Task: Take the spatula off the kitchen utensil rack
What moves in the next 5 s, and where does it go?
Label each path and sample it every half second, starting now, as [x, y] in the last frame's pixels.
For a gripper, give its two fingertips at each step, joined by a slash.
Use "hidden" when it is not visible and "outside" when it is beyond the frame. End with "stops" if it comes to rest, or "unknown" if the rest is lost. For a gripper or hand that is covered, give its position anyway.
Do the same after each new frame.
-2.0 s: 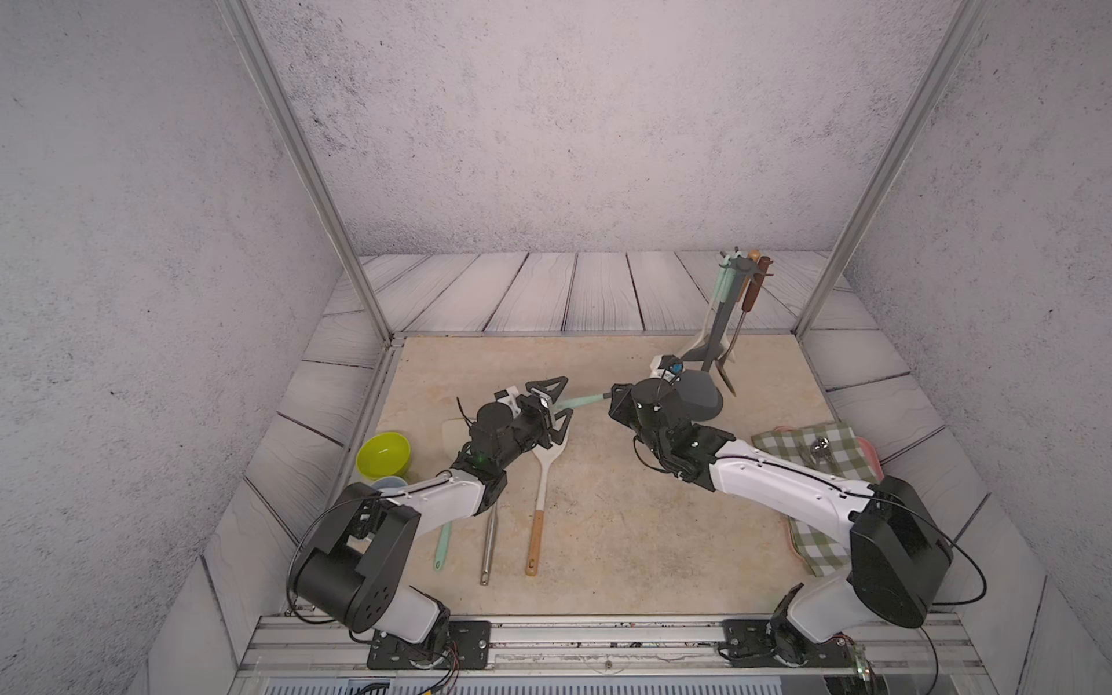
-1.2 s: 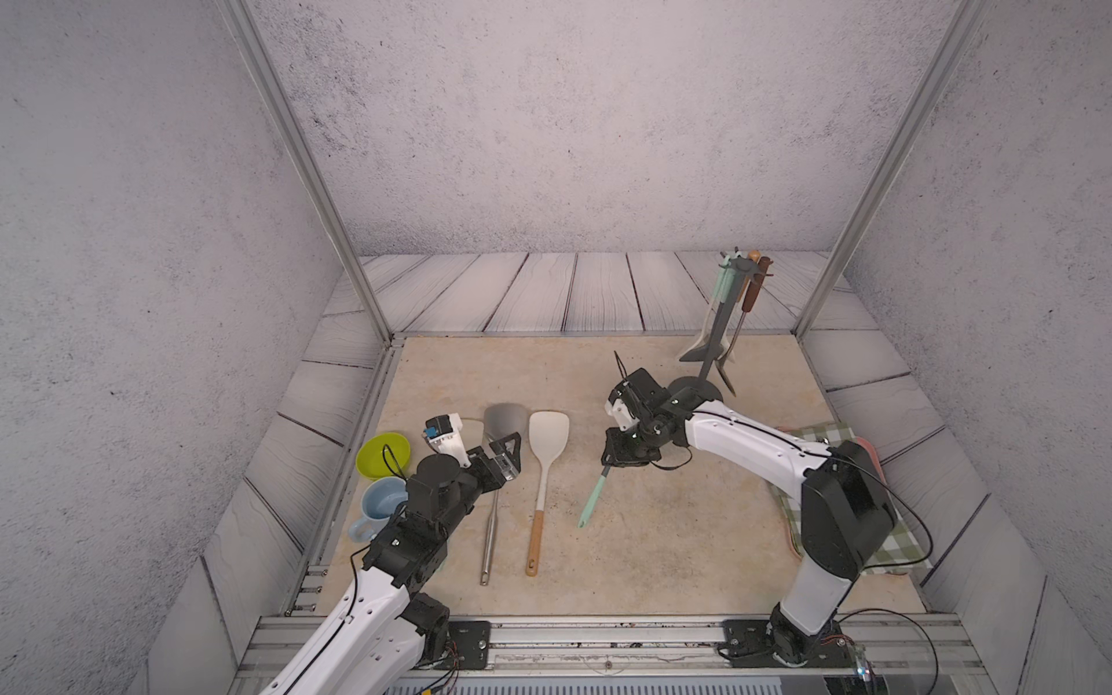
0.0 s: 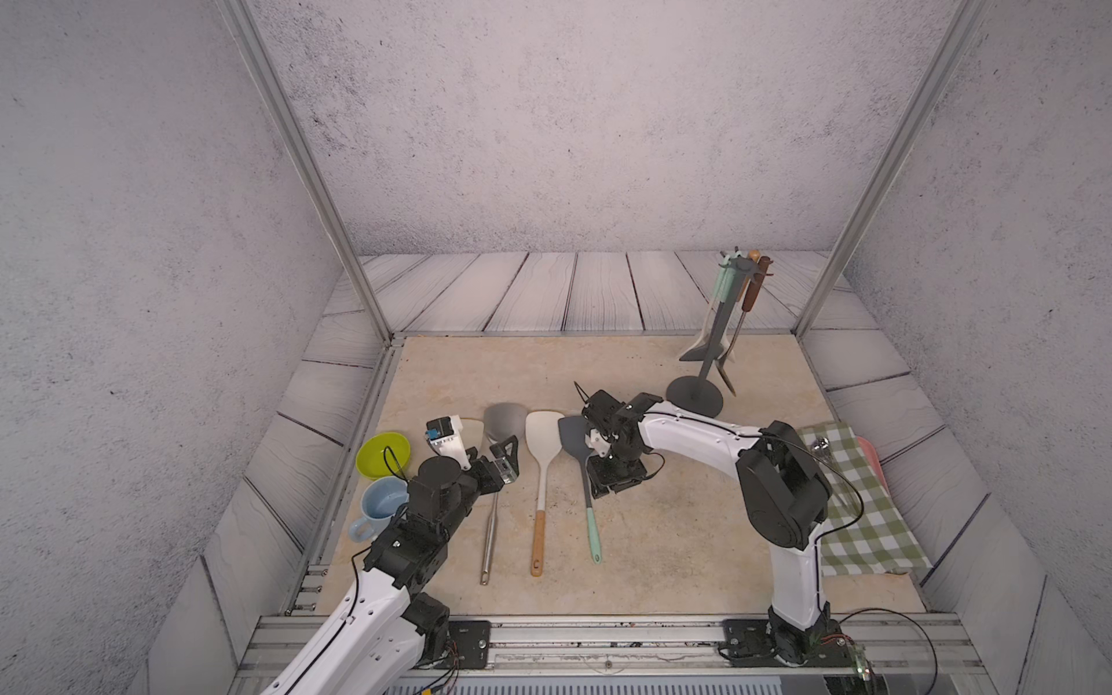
robot's left gripper: [476, 450]/[515, 439] [477, 450]/[516, 439] [478, 451]/[517, 439] [479, 451]/[517, 440] [478, 450]/[517, 439] [478, 449]/[516, 439] [479, 450]/[517, 439] [496, 445]/[533, 439] [553, 455]/[588, 463] [588, 465]/[623, 486] [599, 469]/[634, 494]
robot's right gripper: [593, 497]/[614, 491] [577, 486]/[602, 476] [580, 487]/[599, 481] [591, 485]/[595, 484] [591, 489]/[595, 490] [584, 491]/[588, 492] [574, 489]/[588, 490] [579, 473]/[619, 471] [632, 459]/[679, 446] [664, 463]/[710, 455] [689, 422]/[736, 421]

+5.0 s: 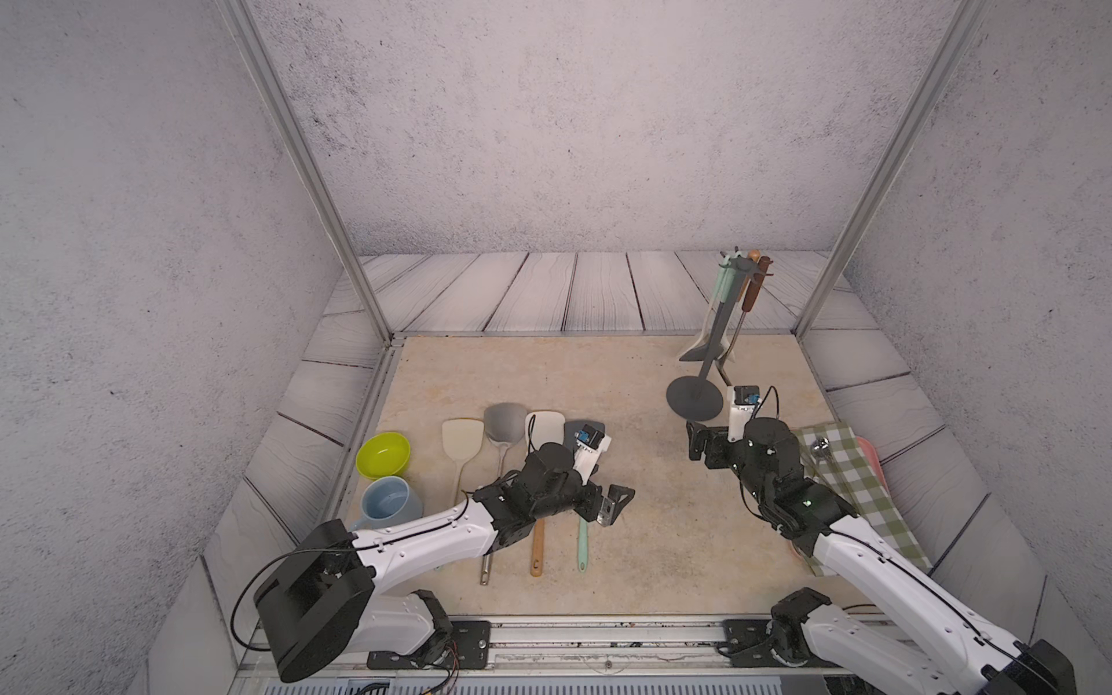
robot's right gripper: [689, 422]/[736, 421] [747, 354]/[791, 362] [745, 321]/[771, 324] [736, 322]/[755, 324] [736, 326]/[745, 326] [751, 327]/[752, 327] [740, 332]/[761, 333] [734, 330]/[759, 330] [735, 323]/[754, 324] [745, 320]/[750, 320] [757, 325]/[760, 325]

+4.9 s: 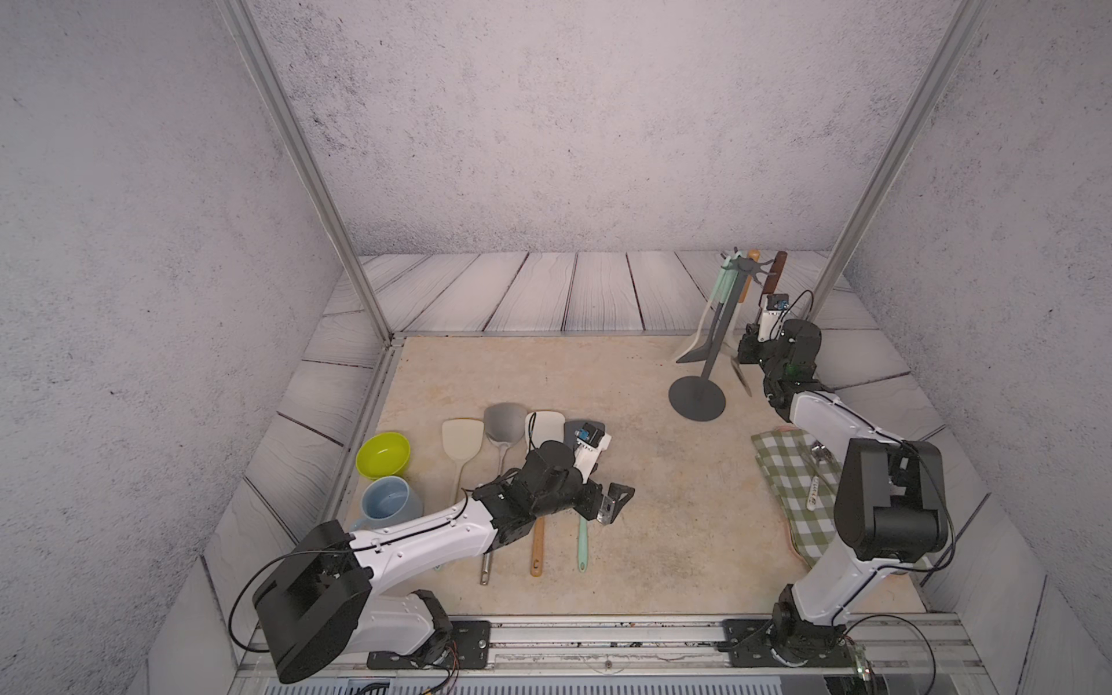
steel spatula with dark wooden handle: [754, 321] [790, 341] [760, 373] [686, 412] [656, 441] [636, 459] [634, 459] [633, 457] [632, 454] [630, 451] [638, 457]
robot's left gripper: [598, 468]/[634, 493] [597, 468]/[633, 492] [589, 456]/[626, 481] [565, 442]/[606, 466] [542, 385]/[585, 392] [558, 426]/[592, 432] [554, 447]/[575, 452] [569, 453]/[580, 456] [573, 452]/[583, 454] [585, 445]/[596, 446] [612, 479]/[624, 482]
robot's right gripper: [749, 326]/[753, 326] [794, 335]/[798, 336] [765, 374]/[769, 374] [667, 423]/[670, 422] [638, 452]/[641, 448] [630, 457]/[632, 453] [624, 453]/[625, 449] [625, 453]/[625, 449] [618, 454]/[628, 429] [655, 435]/[695, 411] [680, 448]/[718, 450]

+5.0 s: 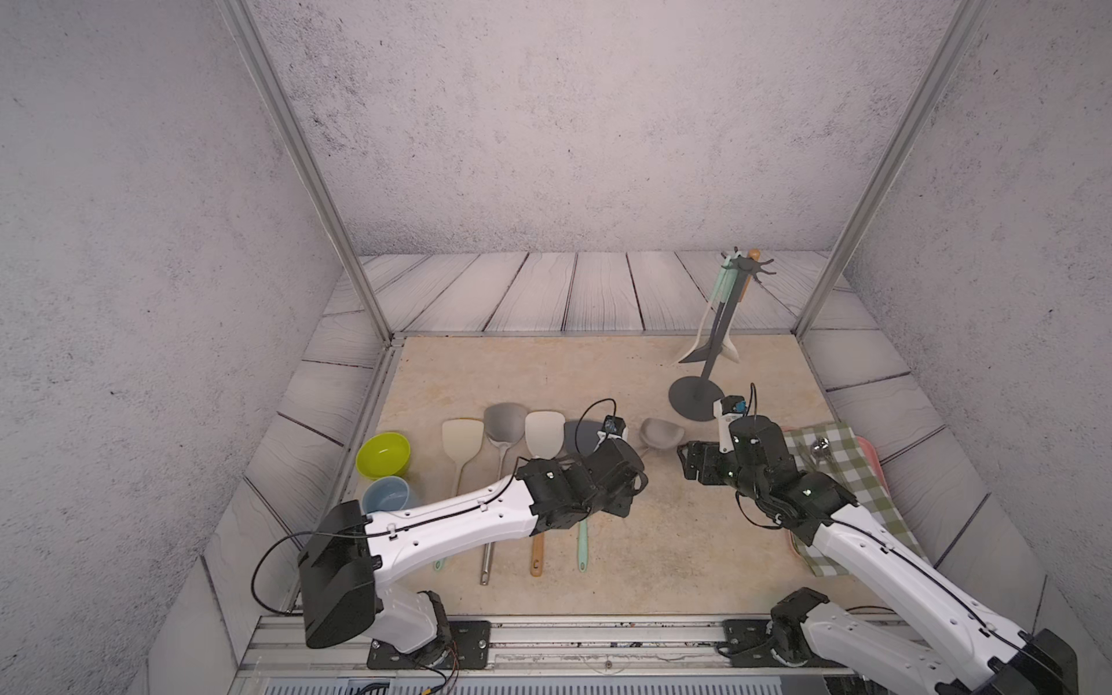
steel spatula with dark wooden handle: [638, 457] [650, 466] [655, 473] [654, 474] [653, 474] [651, 479] [646, 487] [636, 488] stops
robot's left gripper: [612, 479]/[624, 482] [626, 515]/[638, 519] [629, 537]/[648, 541] [605, 506]/[652, 520] [548, 464]/[593, 471] [533, 459]/[579, 465] stops
robot's right gripper: [680, 448]/[718, 450] [675, 469]/[713, 481] [668, 468]/[706, 479] [662, 466]/[692, 475] [647, 462]/[668, 465] [648, 468]/[656, 469] [643, 476]/[647, 476] [633, 478]/[636, 478] [628, 477]/[631, 477] [618, 477]/[634, 478] [613, 457]/[652, 458]

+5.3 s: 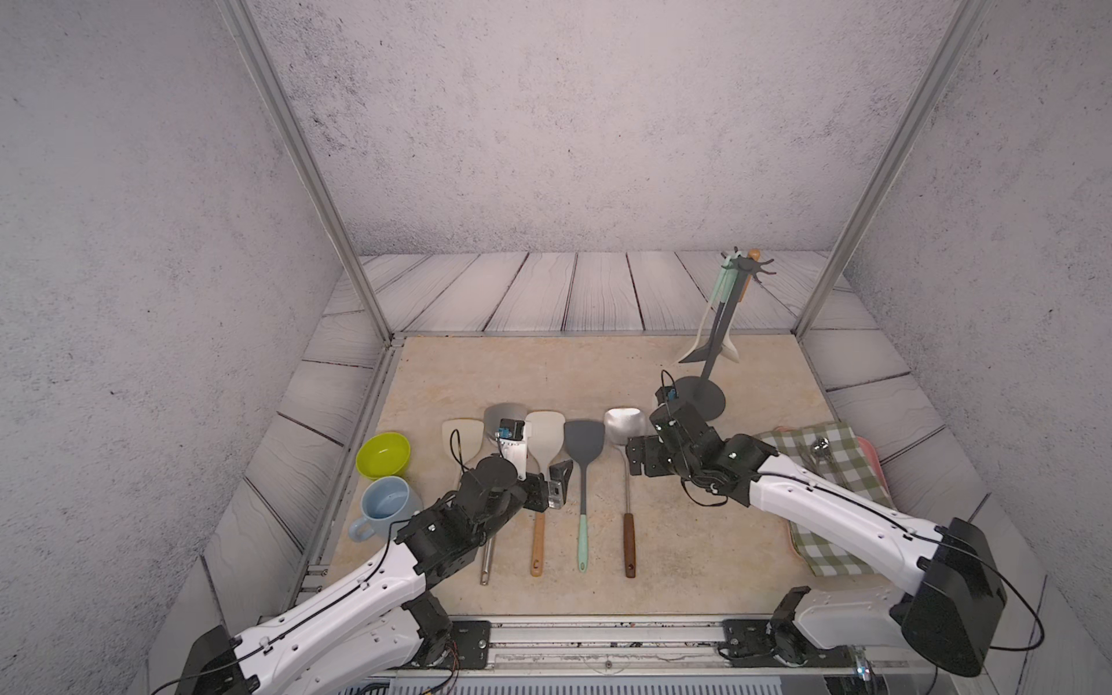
cream spatula with light wooden handle: [735, 309] [735, 309] [735, 309] [735, 309] [735, 309] [735, 309] [735, 309] [735, 308] [740, 304] [748, 302] [772, 321]
robot's left gripper: [527, 455]/[571, 464] [547, 441]/[591, 450] [554, 446]/[597, 461] [557, 444]/[599, 460] [560, 446]/[601, 462] [562, 447]/[603, 464] stops
robot's right gripper: [628, 449]/[673, 445] [661, 453]/[708, 446] [701, 431]/[743, 435] [729, 353]/[752, 361] [748, 317]/[766, 322] [733, 310]/[750, 310] [729, 313]/[744, 310] [715, 307]/[729, 303] [721, 304]/[726, 302] [728, 301]/[733, 300] [770, 302]/[777, 302]

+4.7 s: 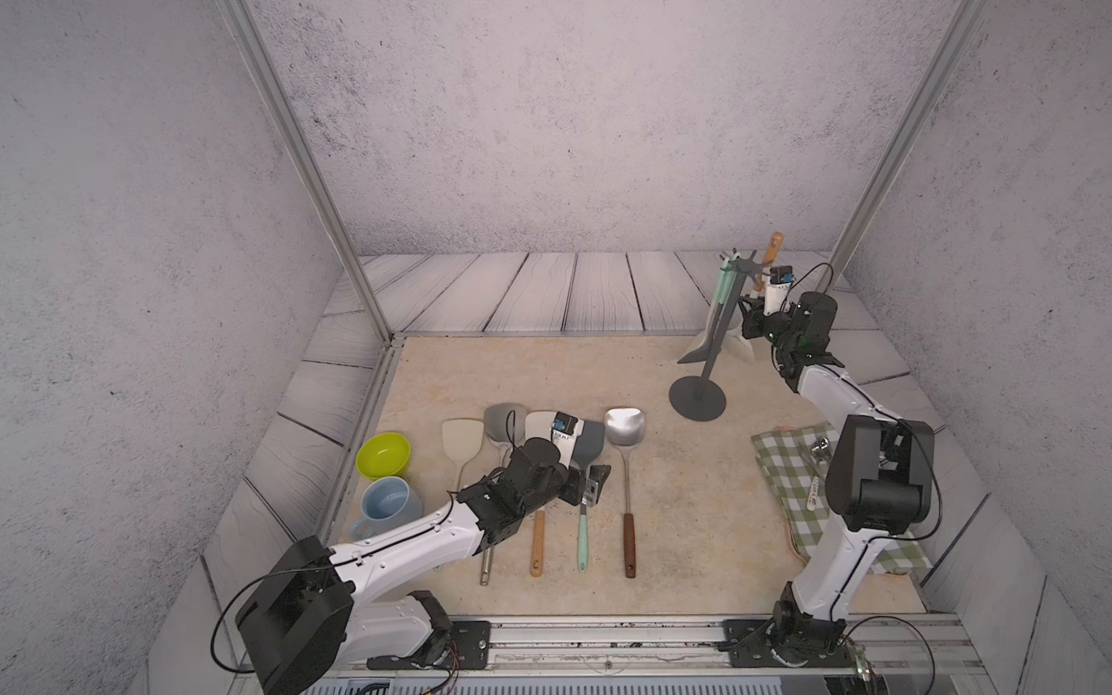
cream spatula with light wooden handle: [752, 301] [782, 331] [768, 364] [715, 399] [662, 434] [655, 448] [653, 458] [652, 459] [649, 447] [655, 434] [671, 457]
robot's left gripper: [569, 452]/[609, 469] [567, 450]/[608, 467] [560, 437]/[601, 455] [550, 435]/[593, 452] [544, 395]/[592, 408] [567, 433]/[599, 447] [585, 452]/[599, 457] [592, 462]/[601, 466] [593, 448]/[603, 450] [625, 447]/[636, 451] [655, 470]/[665, 475]
robot's right gripper: [739, 298]/[745, 297] [778, 316]/[785, 317] [759, 368]/[766, 368] [674, 405]/[679, 401] [645, 430]/[649, 424] [629, 447]/[631, 440] [629, 445]/[632, 438] [629, 450]/[631, 443] [640, 445]/[661, 418] [728, 412]/[768, 416] [725, 431]/[757, 445]

